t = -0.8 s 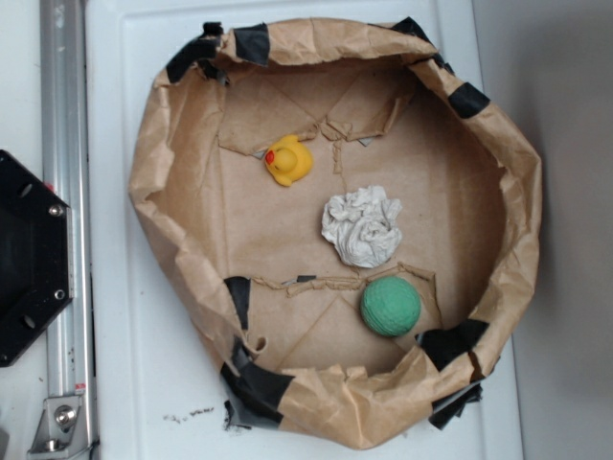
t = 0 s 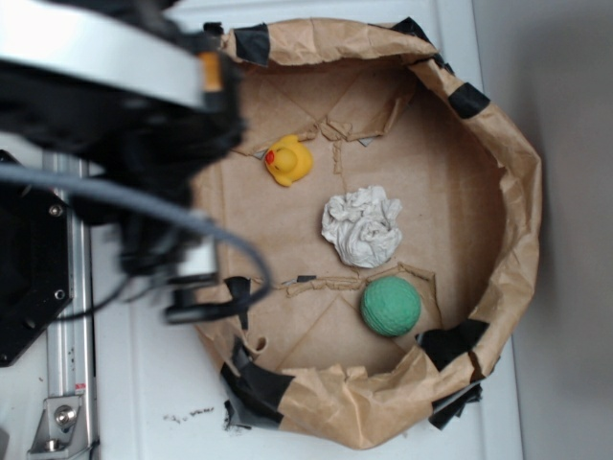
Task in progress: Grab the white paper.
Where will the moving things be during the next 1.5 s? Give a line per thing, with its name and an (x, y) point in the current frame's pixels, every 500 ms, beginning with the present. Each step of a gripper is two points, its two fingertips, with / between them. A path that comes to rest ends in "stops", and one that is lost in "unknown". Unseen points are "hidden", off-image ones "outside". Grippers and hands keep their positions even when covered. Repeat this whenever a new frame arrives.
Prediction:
crumpled white paper: (362, 226) (362, 226) (365, 227) (389, 224)
robot's right gripper: (183, 117)/(194, 251) (347, 119)/(352, 216) (364, 188)/(354, 269) (371, 207)/(366, 260)

